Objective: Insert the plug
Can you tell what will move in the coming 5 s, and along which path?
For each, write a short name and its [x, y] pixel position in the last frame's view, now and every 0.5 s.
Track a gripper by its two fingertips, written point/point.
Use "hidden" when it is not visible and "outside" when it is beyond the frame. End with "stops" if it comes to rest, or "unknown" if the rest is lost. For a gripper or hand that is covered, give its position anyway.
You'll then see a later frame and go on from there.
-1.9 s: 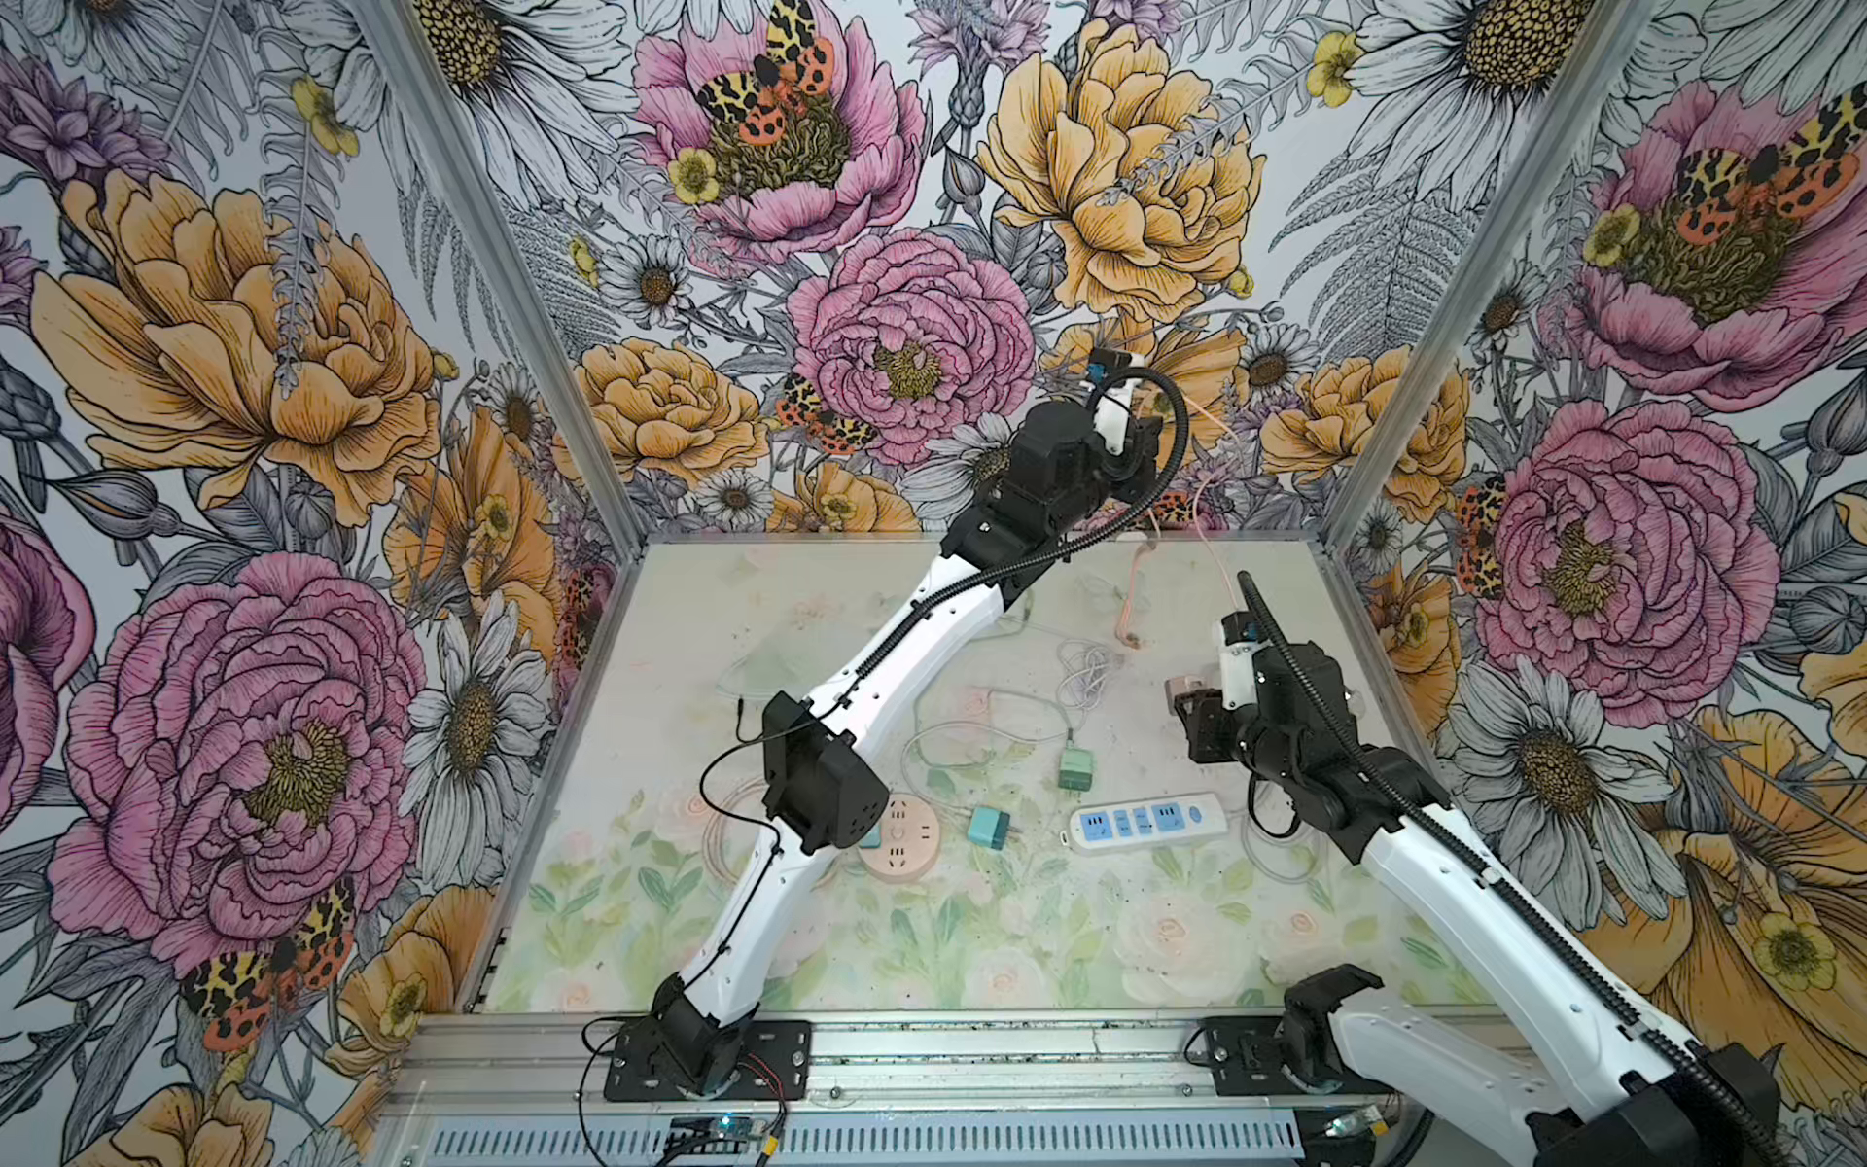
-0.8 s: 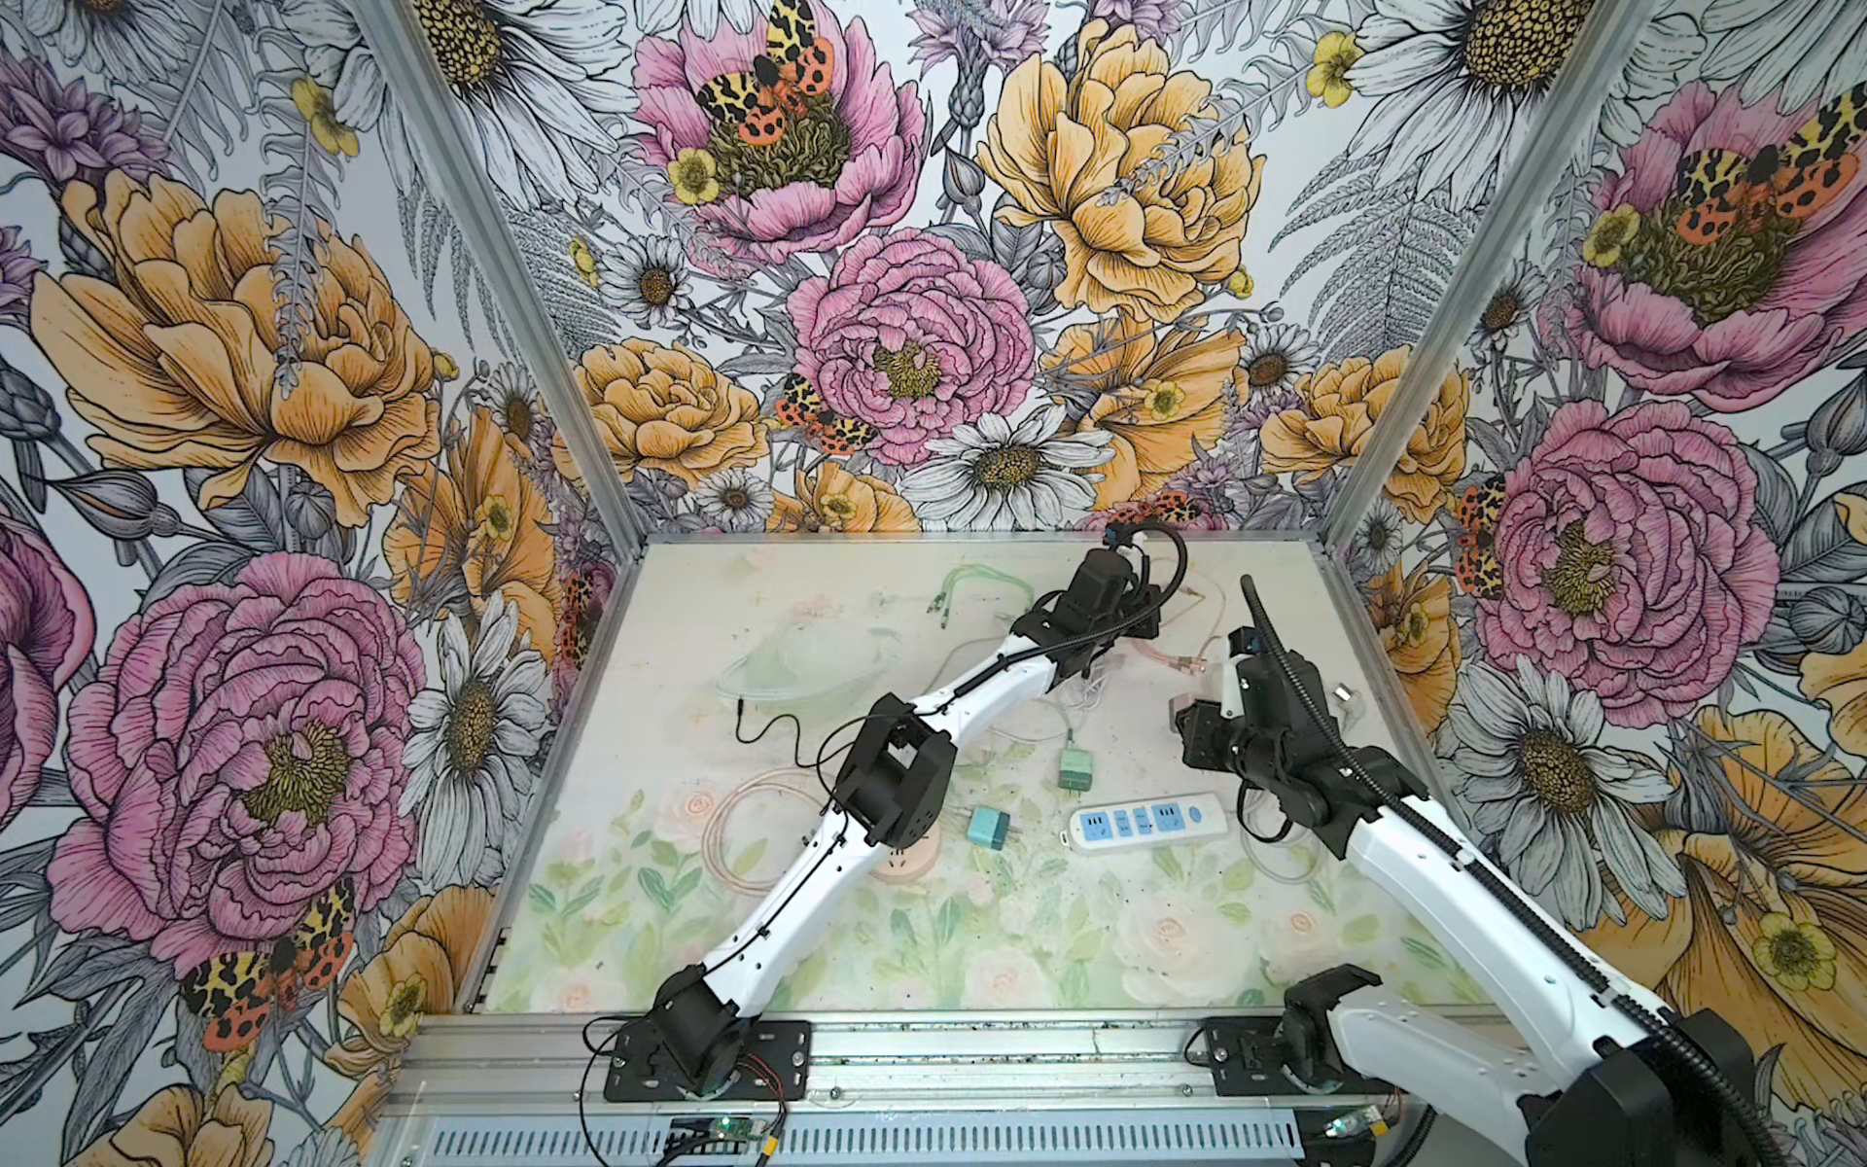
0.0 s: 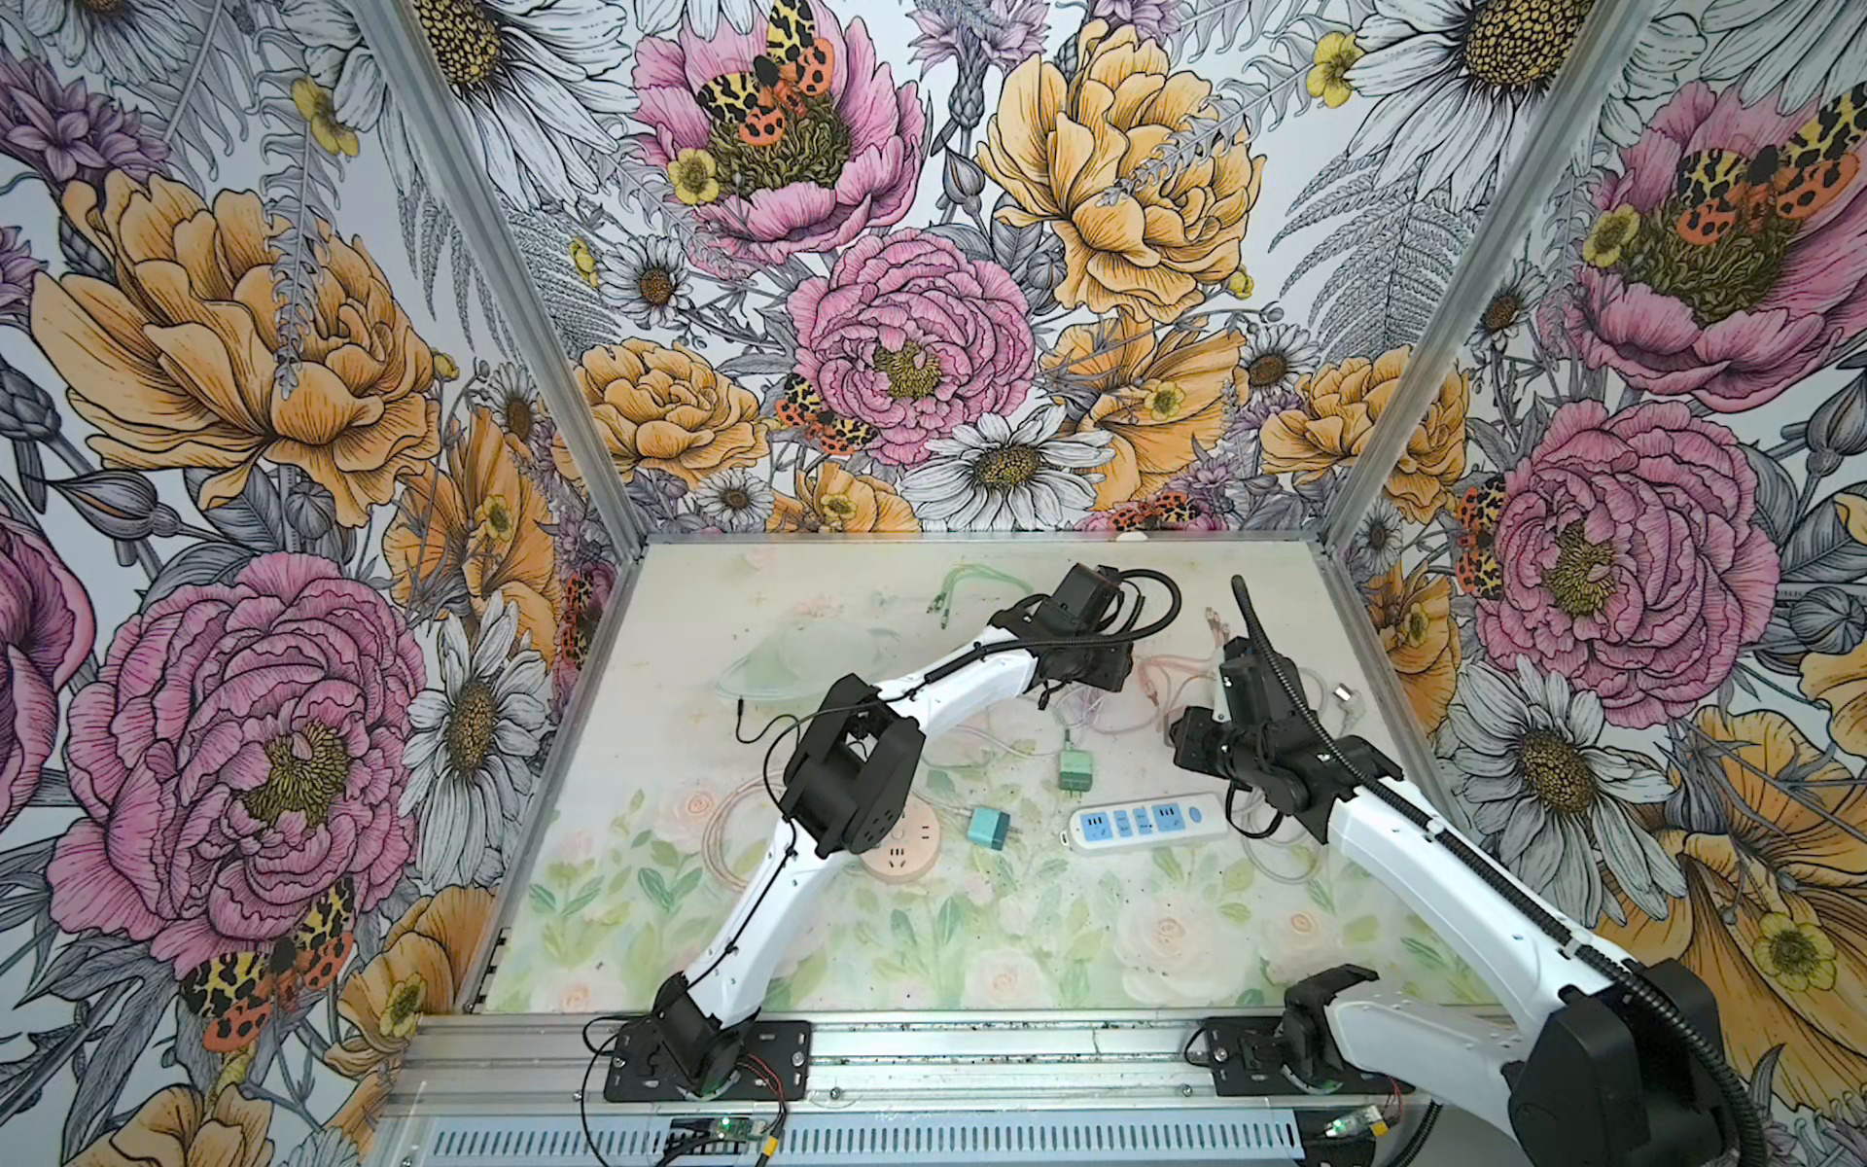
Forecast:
pink charger plug: [1181, 729] [1211, 700] [1190, 666] [1169, 641] [1171, 658] [1193, 682] [1195, 703] [1192, 726] [1216, 725] [1241, 704] [1246, 694]
left gripper: [1109, 683]/[1123, 680] [1088, 709]/[1103, 706] [1073, 689]/[1082, 680] [1068, 677]/[1072, 662] [1097, 687]/[1106, 673] [1137, 661]/[1149, 648] [1165, 620]/[1176, 607] [1137, 625]/[1146, 613] [1117, 640]/[1126, 628] [1097, 637]/[1108, 620] [1097, 684]/[1114, 671]
right gripper: [1173, 735]/[1193, 718] [1202, 709]/[1219, 689] [1179, 675]/[1201, 656] [1157, 651]/[1184, 635] [1158, 671]/[1186, 661] [1178, 697]/[1207, 687] [1181, 717]/[1209, 703] [1181, 736]/[1204, 718] [1208, 733]/[1228, 713] [1232, 712]/[1251, 692] [1237, 703]/[1254, 683]

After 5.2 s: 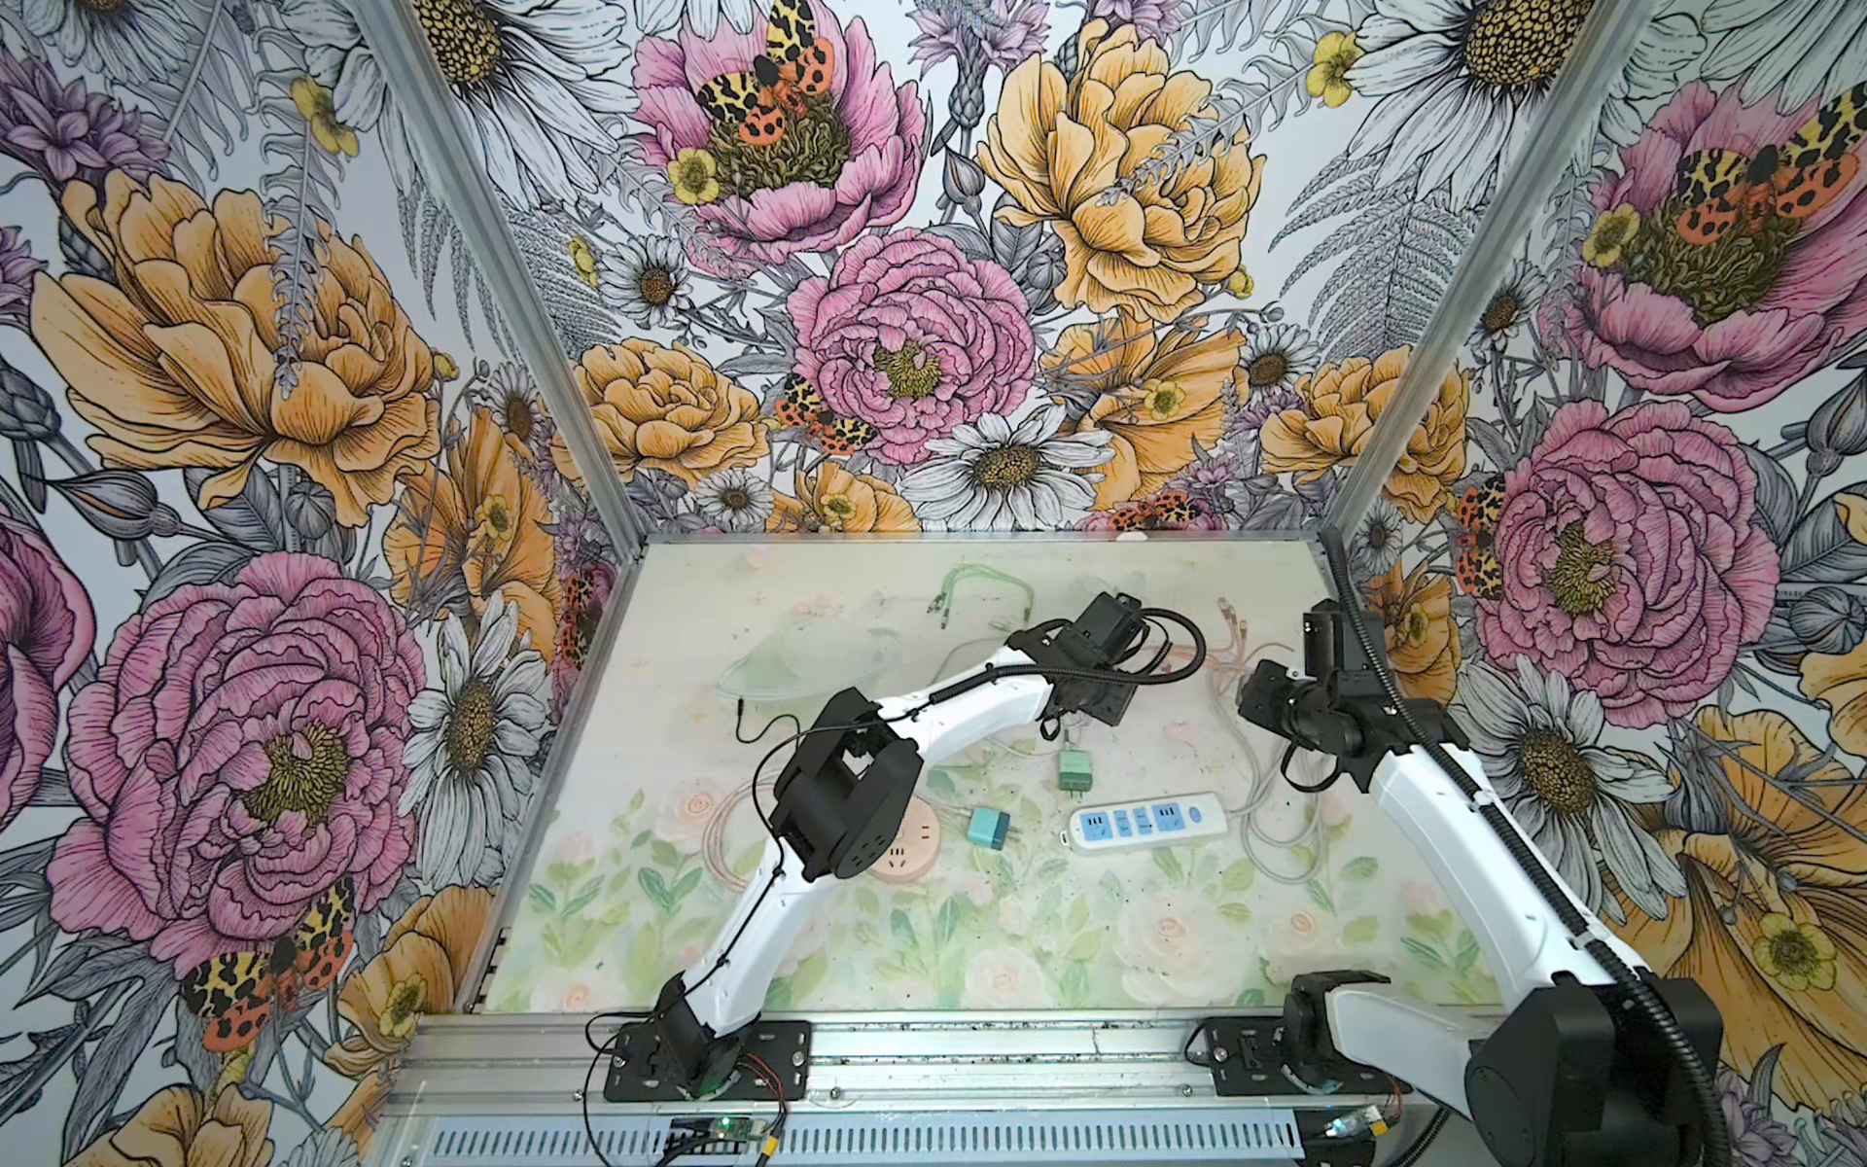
pink charger plug: [1246, 694] [1224, 693] [1198, 696] [1155, 722] [1111, 756] [1091, 773] [1103, 788] [1101, 798] stops
pink charging cable: [1184, 656] [1177, 660] [1169, 665] [1162, 669] [1155, 674] [1141, 674] stops
left gripper: [1103, 721]/[1123, 712] [1066, 715]/[1085, 710] [1037, 701]/[1054, 697] [1012, 688]/[1025, 677] [980, 709]/[992, 683] [977, 718]/[989, 689] [986, 709]/[998, 683] [985, 696]/[994, 675] [983, 682]/[990, 667] stops
right gripper: [1237, 703]/[1254, 683] [1213, 701]/[1234, 683] [1187, 705]/[1210, 687] [1147, 732]/[1168, 713] [1103, 767]/[1126, 747] [1088, 788]/[1106, 761] [1103, 802]/[1114, 776] [1103, 813]/[1112, 785] stops

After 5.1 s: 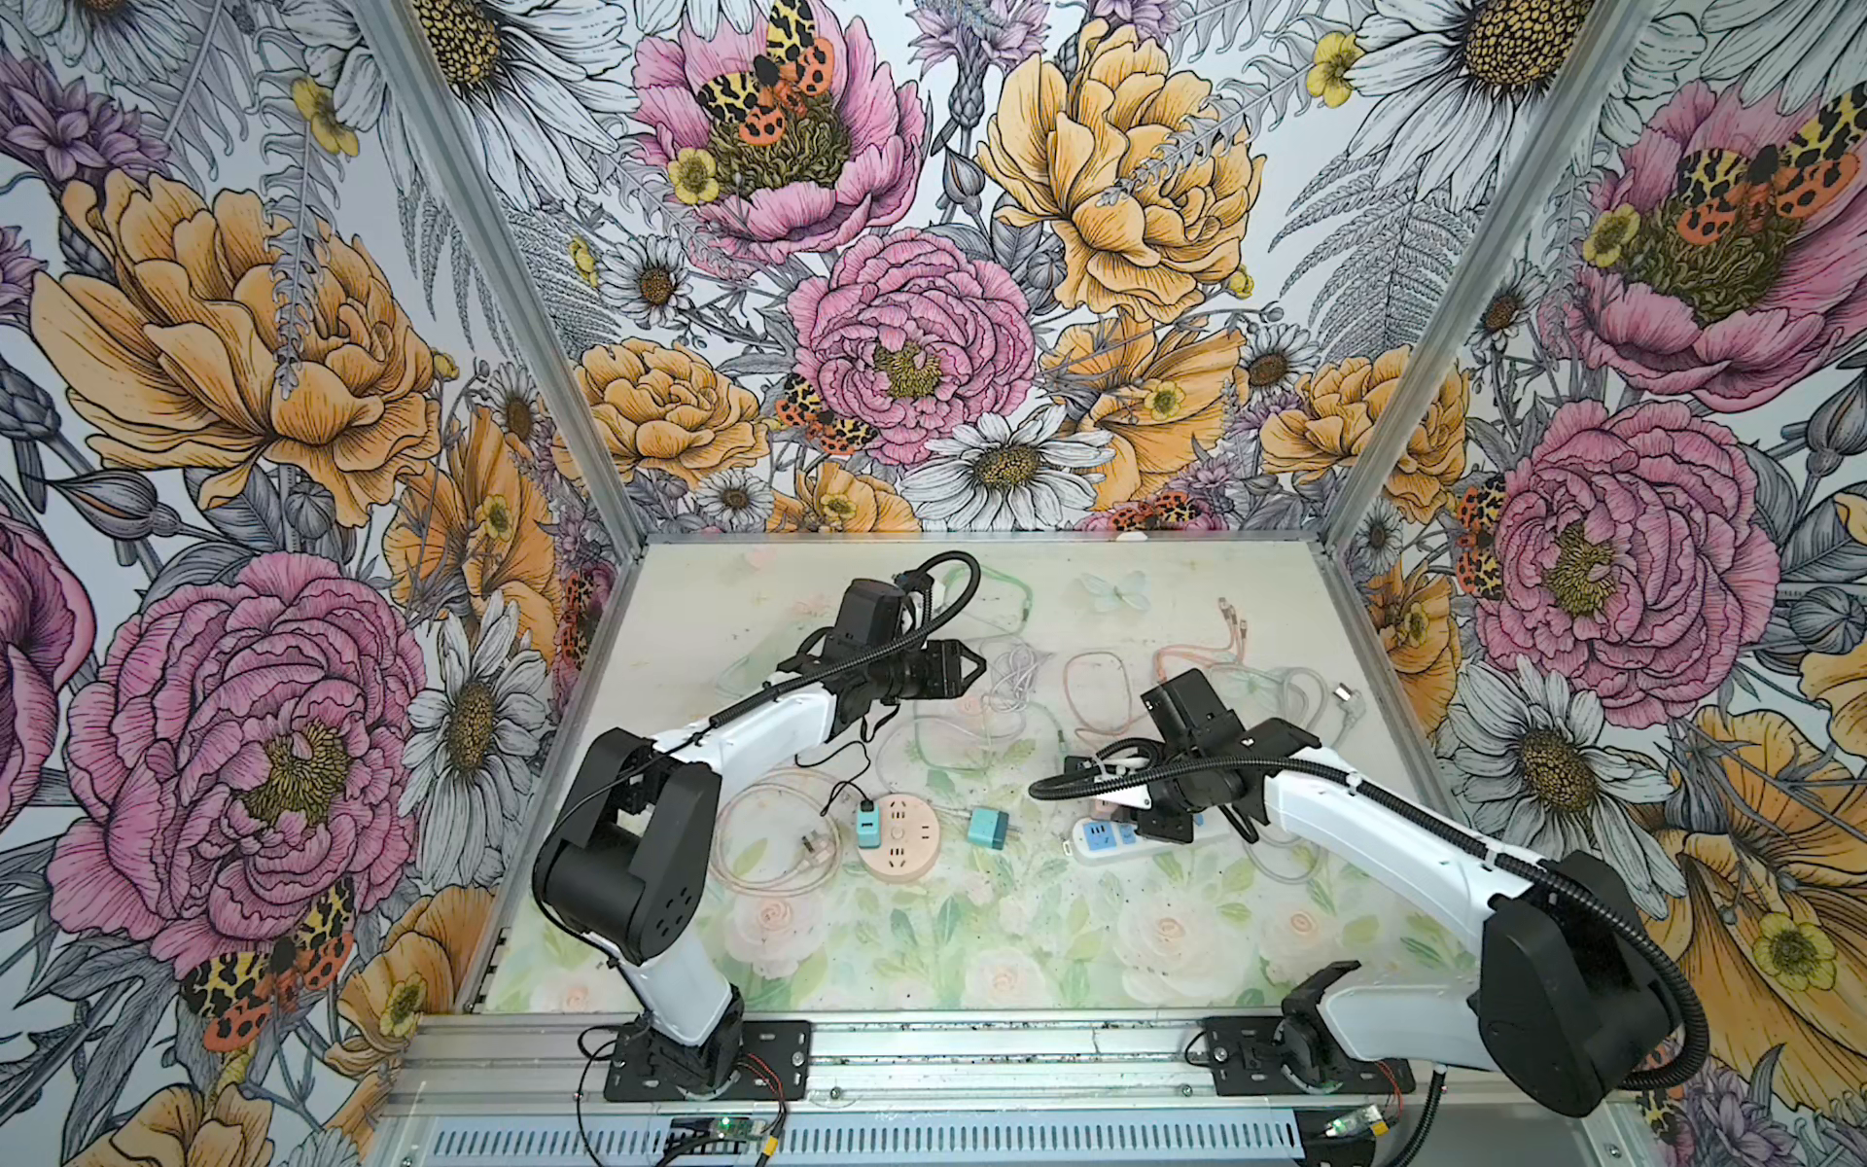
left gripper: [980, 677]/[986, 662] [986, 675]/[992, 663] [987, 679]/[993, 668] [993, 673]/[999, 664] [999, 669]/[1005, 660] [1004, 674]/[1007, 665] [1004, 674]/[1009, 665] [1006, 674]/[1009, 665] [1006, 680]/[1012, 671] [1018, 677]/[1027, 665] [1032, 684]/[1046, 671]
right gripper: [1111, 826]/[1117, 796] [1111, 832]/[1117, 803] [1111, 835]/[1117, 806] [1108, 837]/[1114, 808] [1106, 837]/[1109, 808] [1106, 834]/[1109, 808] [1109, 829]/[1111, 802] [1114, 817]/[1114, 788] [1123, 814]/[1123, 779] [1156, 772]/[1150, 721] [1190, 715]/[1173, 649]

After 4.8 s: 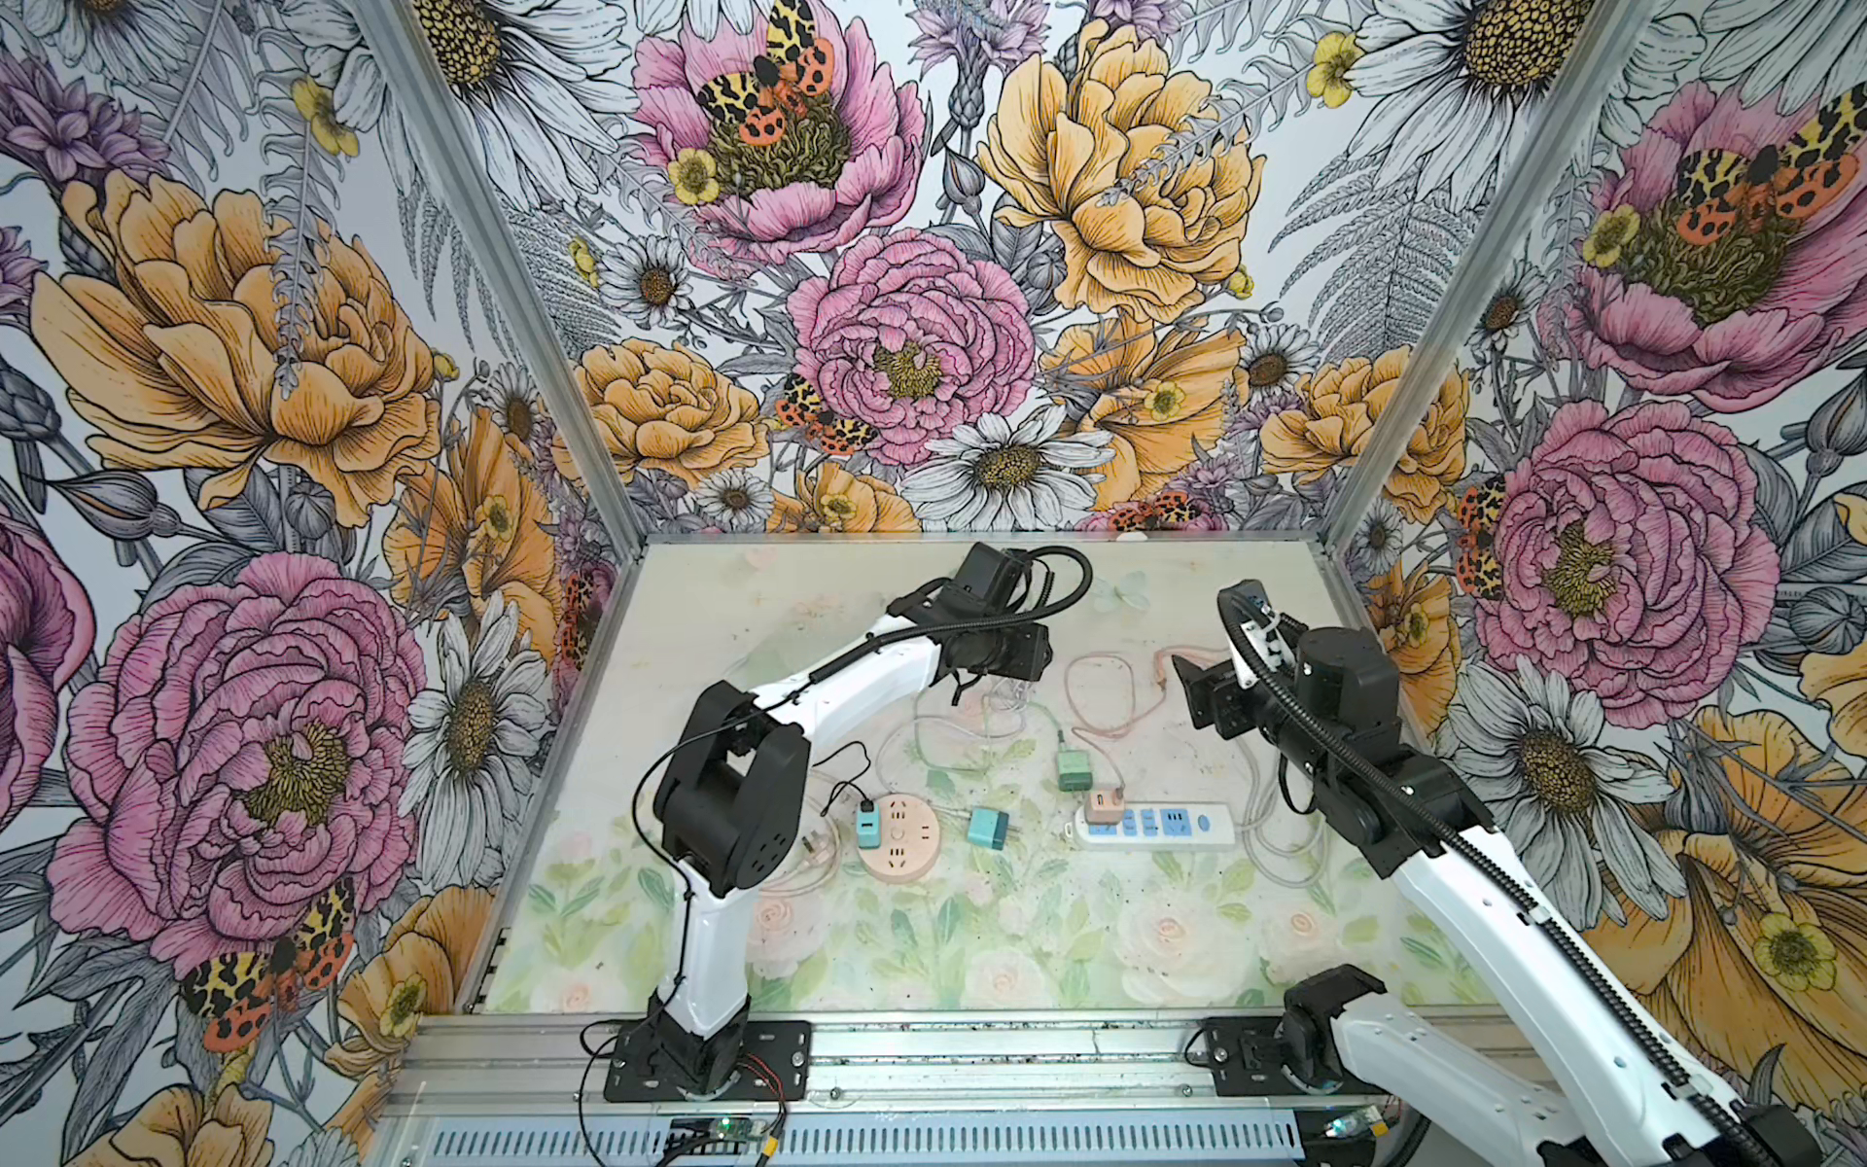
white cable bundle: [1009, 683] [1002, 688] [956, 651] [958, 622] [944, 596] [897, 590] [857, 616] [847, 633] [851, 641] [863, 653] [863, 651]
left gripper: [1036, 674]/[1050, 656] [1026, 698]/[1041, 693] [968, 659]/[980, 651] [959, 624]/[967, 613] [933, 590]/[939, 578] [876, 580]/[882, 568] [833, 605]/[839, 593] [819, 621]/[828, 607] [814, 643]/[826, 618] [839, 664]/[857, 644] [951, 607]/[969, 592]
right gripper: [1193, 726]/[1173, 656] [1186, 697]/[1173, 637] [1170, 680]/[1156, 626] [1134, 671]/[1117, 630] [1093, 665]/[1077, 635] [1046, 665]/[1034, 644] [990, 673]/[984, 661] [986, 686]/[983, 672] [981, 667]/[980, 650] [998, 656]/[998, 638] [1044, 648]/[1041, 624]

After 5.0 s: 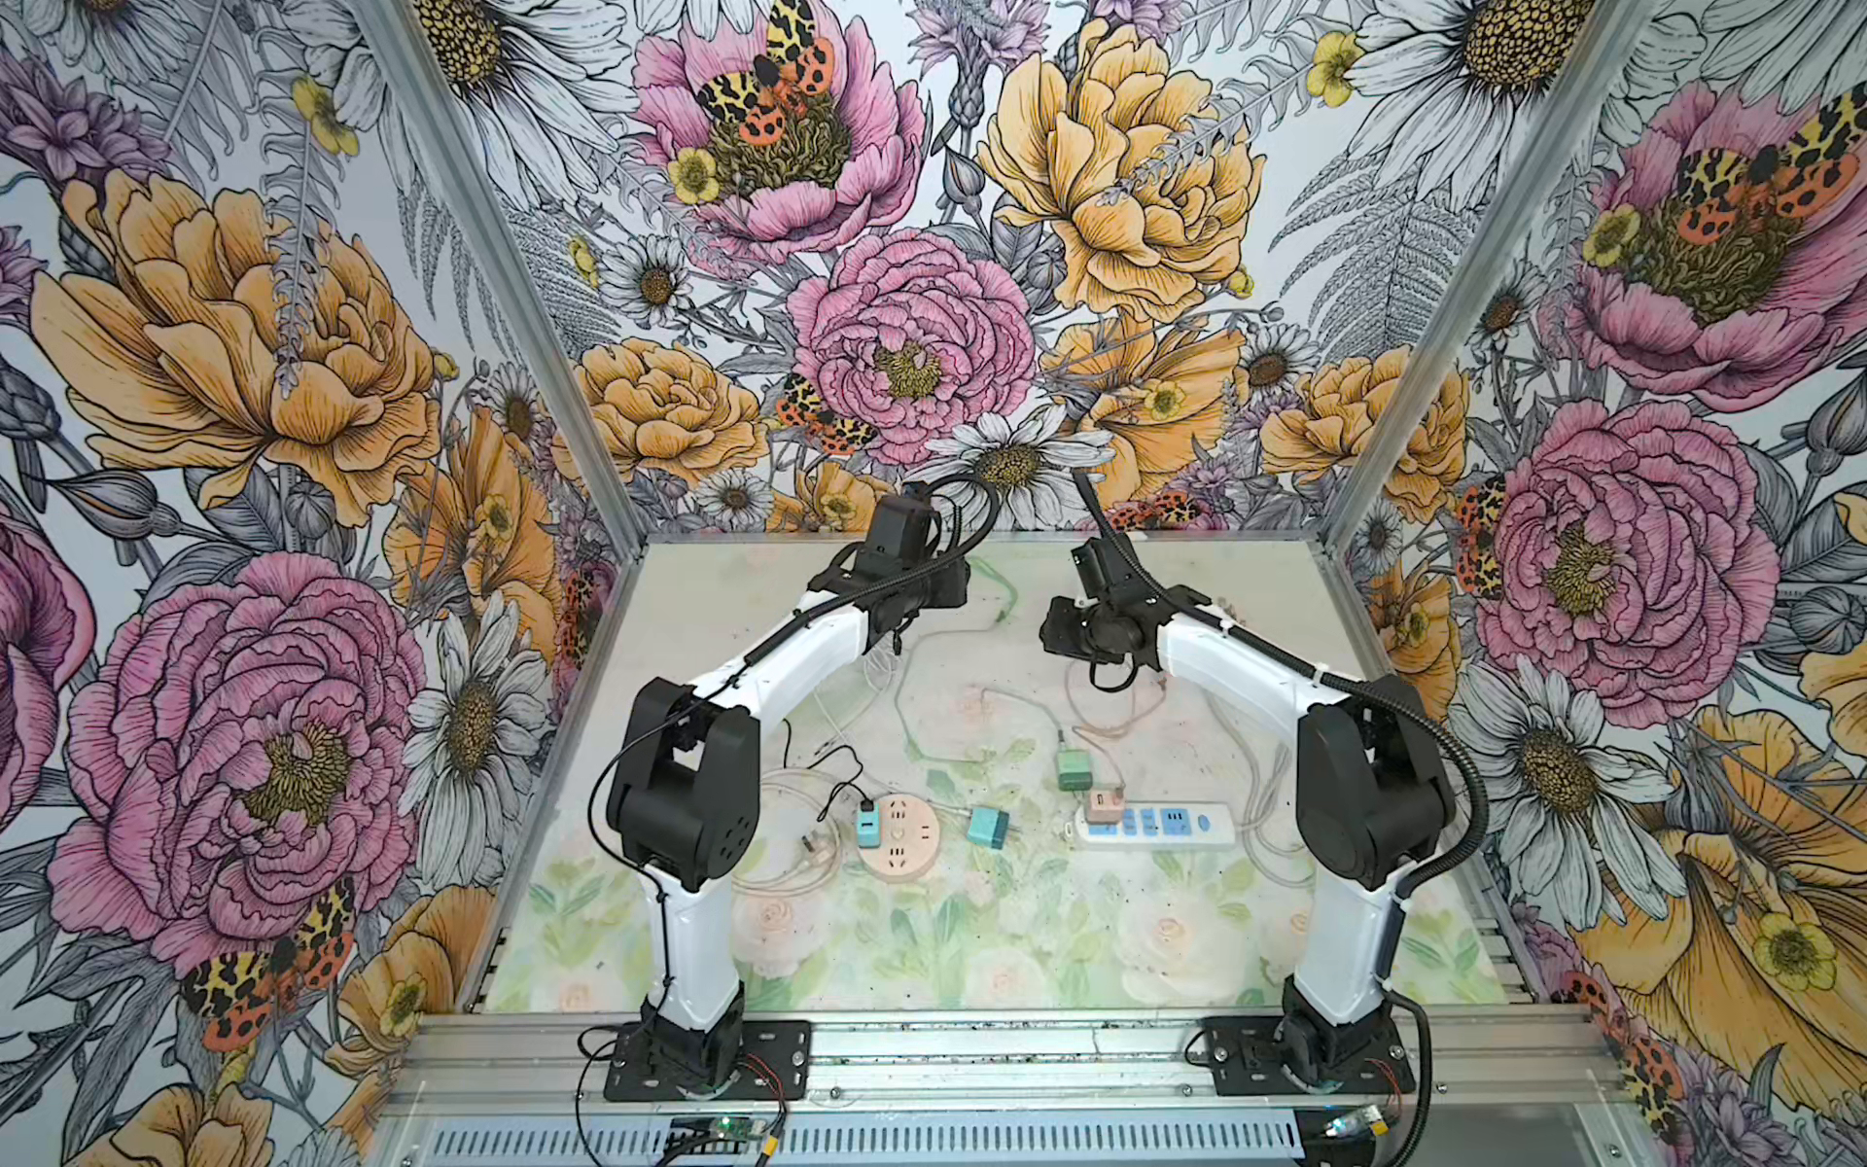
green charging cable: [971, 624] [971, 624] [971, 624] [971, 624] [971, 624] [996, 630] [1023, 635] stops
left gripper: [951, 607]/[969, 592] [992, 638]/[1012, 631] [1005, 643]/[1025, 639] [1009, 643]/[1029, 641] [1010, 645]/[1027, 642] [1054, 642]/[1065, 634] [1082, 637]/[1093, 620] [1036, 644]/[1055, 613] [1002, 804]/[1032, 799] [998, 857]/[1032, 862] [991, 856]/[1025, 863]
right gripper: [1044, 648]/[1041, 624] [1115, 660]/[1112, 634] [1136, 670]/[1133, 643] [1144, 678]/[1141, 653] [1151, 687]/[1148, 664] [1168, 691]/[1163, 668] [1172, 691]/[1166, 668] [1172, 687]/[1166, 662] [1166, 681]/[1158, 655] stops

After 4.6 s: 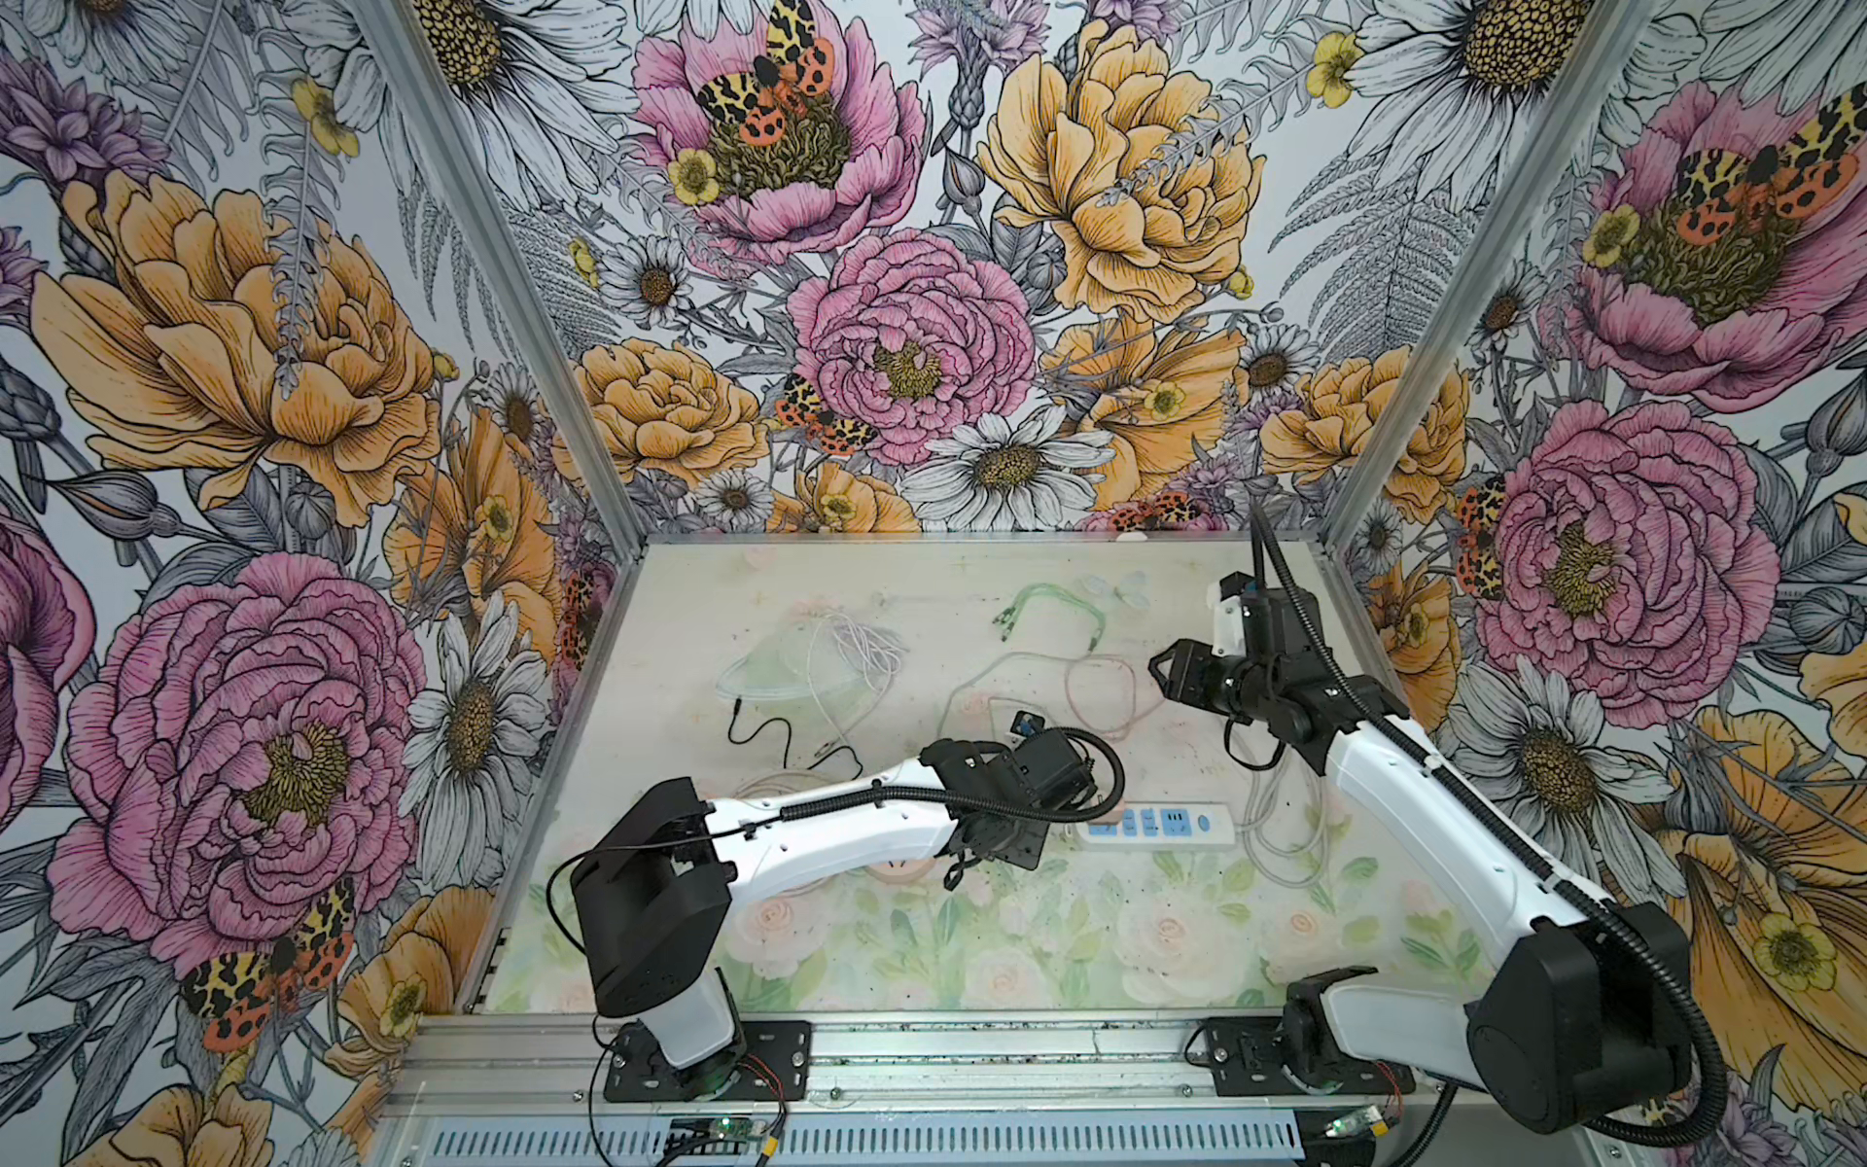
left gripper: [998, 861]/[1033, 866] [990, 855]/[1024, 862] [982, 849]/[1015, 858] [977, 846]/[1009, 855] [970, 833]/[998, 848] [957, 814]/[980, 834] [966, 796]/[989, 817] [971, 794]/[995, 814] [977, 783]/[1001, 805] stops
right gripper: [1158, 689]/[1147, 662] [1157, 690]/[1147, 663] [1156, 691]/[1147, 665] [1149, 694]/[1141, 668] [1124, 696]/[1111, 675] [1085, 721]/[1074, 706] [1024, 785]/[1012, 767] [1009, 788]/[998, 770] [1011, 783]/[998, 766] [1012, 779]/[998, 761] [1021, 712]/[1012, 692]

